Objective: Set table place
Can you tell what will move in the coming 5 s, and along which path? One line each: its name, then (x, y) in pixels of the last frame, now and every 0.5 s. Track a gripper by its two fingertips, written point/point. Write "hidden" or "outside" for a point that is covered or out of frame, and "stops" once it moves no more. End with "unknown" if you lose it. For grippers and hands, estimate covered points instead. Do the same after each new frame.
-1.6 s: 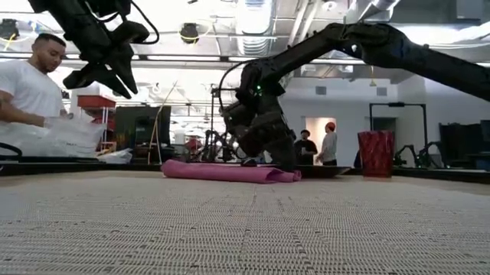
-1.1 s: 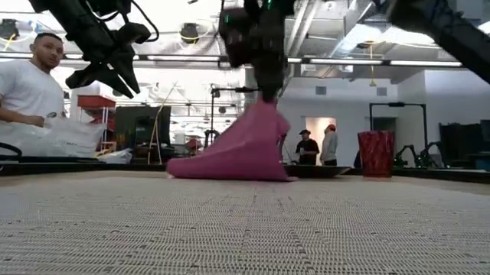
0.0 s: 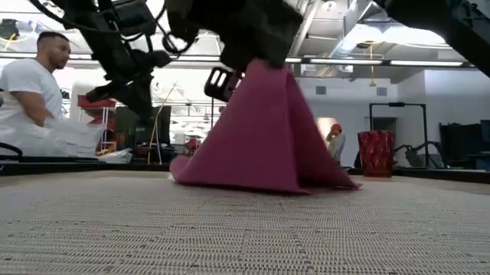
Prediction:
pink cloth napkin: (262, 142) (260, 167) (259, 192) (259, 192) (259, 192) (259, 192) (259, 192) (259, 192) (258, 192) (257, 191) (252, 177)
left gripper: (145, 124)/(151, 120) (156, 93)/(161, 89) (166, 62)/(171, 59) (212, 108)/(215, 106) (236, 144)/(253, 142) (254, 160)/(279, 160) (260, 160)/(284, 160) (260, 173)/(285, 173) (253, 182)/(279, 181) (246, 185)/(266, 185) (247, 162)/(254, 162)

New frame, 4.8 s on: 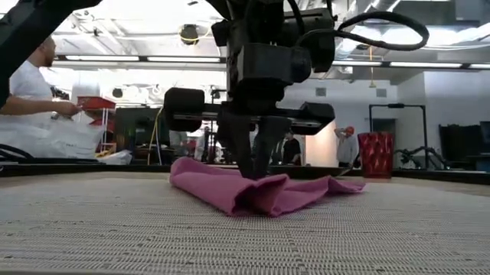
pink cloth napkin: (256, 190) (248, 157) (239, 125) (231, 92) (224, 114) (216, 136) (208, 151) (213, 164) (206, 169) (208, 168) (210, 167)
grey woven placemat: (245, 225) (245, 217) (245, 210) (245, 203) stops
left gripper: (250, 184)/(257, 184) (243, 130)/(250, 130) (237, 76)/(242, 76) (230, 22)/(234, 21) (224, 55)/(228, 54) (217, 87)/(221, 87) (213, 111)/(218, 110) (218, 137)/(222, 135) (192, 149)/(195, 147) (204, 145)/(207, 144) (202, 141)/(212, 138)

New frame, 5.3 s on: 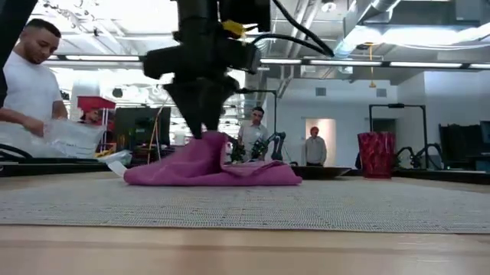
left gripper: (198, 139)/(213, 135) (213, 122)/(225, 116) (222, 119)/(236, 113) (224, 139)/(244, 135) (240, 160)/(253, 151) (230, 170)/(243, 164) (234, 168)/(242, 164) (243, 157)/(247, 154) (251, 148)/(254, 146) (248, 144)/(251, 142) (230, 144)/(233, 141)

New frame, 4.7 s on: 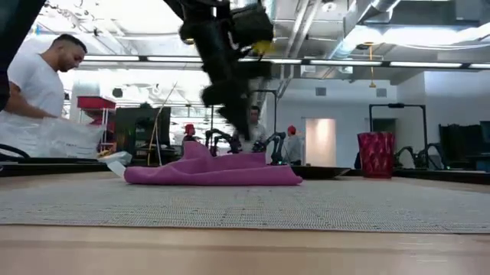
pink cloth napkin: (214, 170) (214, 170) (214, 170) (214, 170) (214, 170) (214, 170) (214, 170) (212, 170) (207, 169) (201, 170) (189, 171)
left gripper: (246, 141)/(250, 138) (219, 146)/(222, 143) (192, 152)/(195, 148) (179, 157)/(183, 153) (176, 162)/(181, 158) (173, 167)/(179, 162) (172, 169)/(178, 165) (169, 169)/(174, 166) (168, 164)/(173, 162) (145, 160)/(150, 159) (130, 151)/(134, 149)

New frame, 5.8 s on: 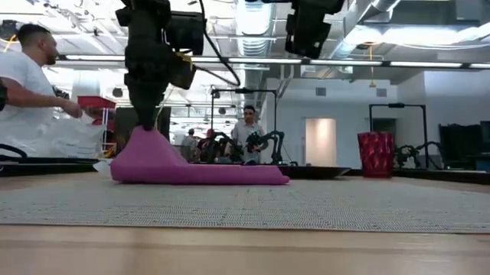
pink cloth napkin: (182, 167) (187, 169) (191, 171) (191, 171) (191, 171) (193, 171) (194, 171) (194, 171) (194, 171) (198, 169) (218, 161)
left gripper: (146, 131)/(150, 129) (113, 151)/(119, 148) (87, 164)/(95, 160) (84, 149)/(94, 144) (74, 116)/(82, 113) (74, 102)/(79, 101) (80, 106)/(85, 104) stops
right gripper: (294, 53)/(311, 59) (279, 91)/(290, 95) (265, 122)/(271, 123) (253, 124)/(264, 122) (242, 130)/(254, 126) (253, 159)/(264, 156) (257, 166)/(269, 163) (261, 171)/(271, 171) (262, 172)/(266, 172) (263, 167)/(267, 167) (271, 142)/(275, 142)

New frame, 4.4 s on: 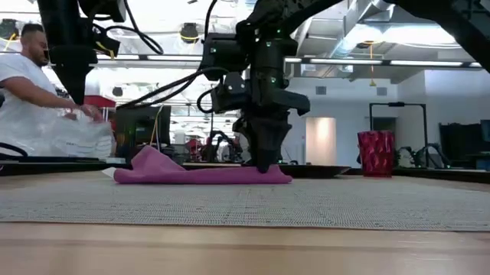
pink cloth napkin: (194, 171) (214, 163) (230, 160) (231, 174) stops
left gripper: (78, 105)/(83, 104) (79, 106)/(84, 105) (81, 107)/(86, 105) (87, 106)/(93, 104) (99, 114)/(109, 109) (112, 112)/(123, 106) (147, 79)/(151, 75) (155, 77)/(158, 73) (157, 77)/(160, 72) (159, 76)/(162, 72) (161, 76)/(165, 71)
right gripper: (261, 173)/(265, 173) (269, 147)/(273, 147) (278, 124)/(283, 124) (287, 116)/(293, 117) (283, 119)/(289, 119) outside (466, 36)/(471, 36) outside outside outside outside

